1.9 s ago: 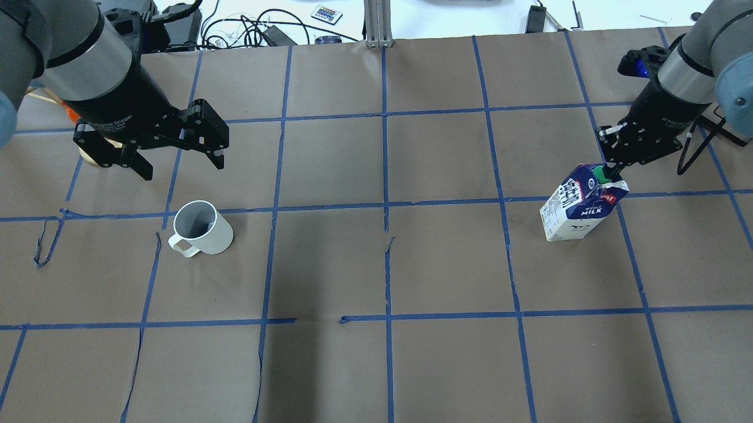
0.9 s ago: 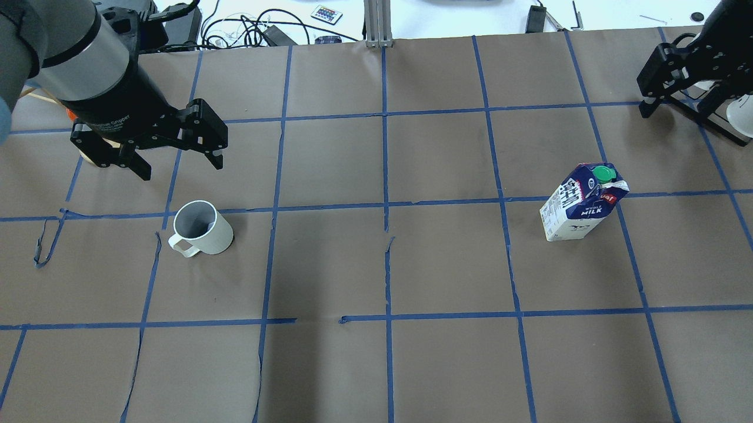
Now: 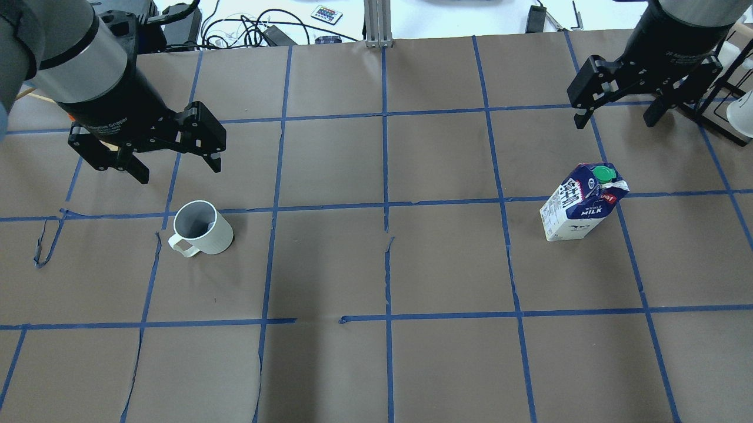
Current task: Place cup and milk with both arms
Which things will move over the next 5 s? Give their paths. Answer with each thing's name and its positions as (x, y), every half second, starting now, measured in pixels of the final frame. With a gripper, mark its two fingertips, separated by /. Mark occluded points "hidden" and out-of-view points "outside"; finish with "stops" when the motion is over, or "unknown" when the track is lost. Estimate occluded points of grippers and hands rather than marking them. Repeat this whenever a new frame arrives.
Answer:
robot's left gripper: (151, 179)/(217, 168) (150, 180)/(216, 169) (150, 182)/(216, 171) (151, 185)/(217, 174) (151, 187)/(217, 176) (152, 185)/(217, 174) (128, 182)/(186, 172) (137, 187)/(184, 189) (150, 203)/(190, 212) (159, 214)/(192, 221) (171, 220)/(186, 223)
robot's right gripper: (580, 123)/(645, 122) (578, 124)/(642, 122) (577, 122)/(641, 120) (577, 125)/(641, 122) (578, 125)/(643, 122) (578, 124)/(642, 122) (574, 124)/(638, 121) (560, 127)/(625, 124) stops

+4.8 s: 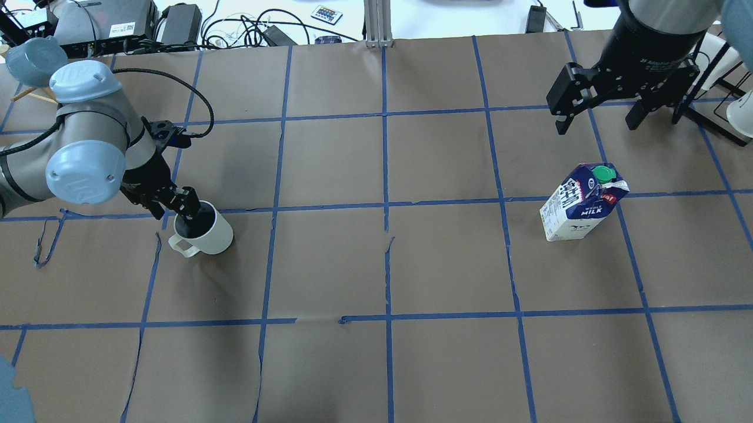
white mug: (202, 228) (199, 228) (217, 207) (275, 186) (336, 168) (361, 155) (379, 150) stops
blue and white milk carton: (581, 203) (581, 203) (581, 203) (581, 203) (581, 203) (581, 203) (581, 203) (581, 203) (583, 201) (589, 192) (574, 171)
robot's left gripper: (163, 217)/(191, 223) (177, 221)/(180, 221) (185, 205)/(187, 205) (251, 183)/(253, 183) (320, 165)/(321, 165) (347, 150)/(348, 150) (360, 149)/(361, 148) (361, 153)/(364, 153) (343, 142)/(366, 134) (275, 112)/(324, 98) (211, 106)/(268, 87)
robot's right gripper: (562, 129)/(626, 125) (563, 129)/(627, 125) (564, 128)/(629, 125) (573, 126)/(636, 123) (581, 123)/(638, 119) (577, 155)/(627, 150) (570, 184)/(618, 180) (569, 191)/(614, 187) (580, 186)/(605, 183) (587, 173)/(604, 171) (577, 150)/(594, 149)

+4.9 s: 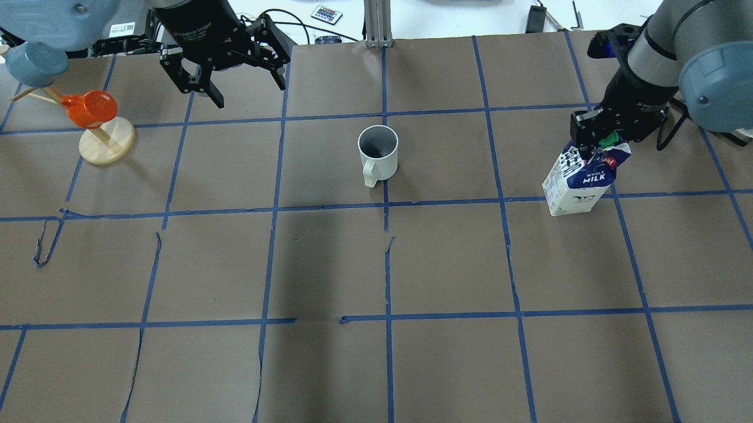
blue and white milk carton: (584, 176) (536, 149) (488, 123) (453, 117) (434, 124) (426, 129) stops
robot's left gripper: (223, 105)/(279, 87) (172, 117)/(233, 96) (167, 132)/(227, 114) stops
robot's right gripper: (581, 154)/(598, 153) (542, 131)/(559, 130) (485, 100)/(501, 100) (447, 92)/(462, 94) (429, 103)/(443, 104) (422, 109)/(436, 110) (417, 109)/(437, 110) (412, 89)/(458, 92) (458, 75)/(511, 80) (512, 112)/(569, 110) (526, 123)/(585, 118)

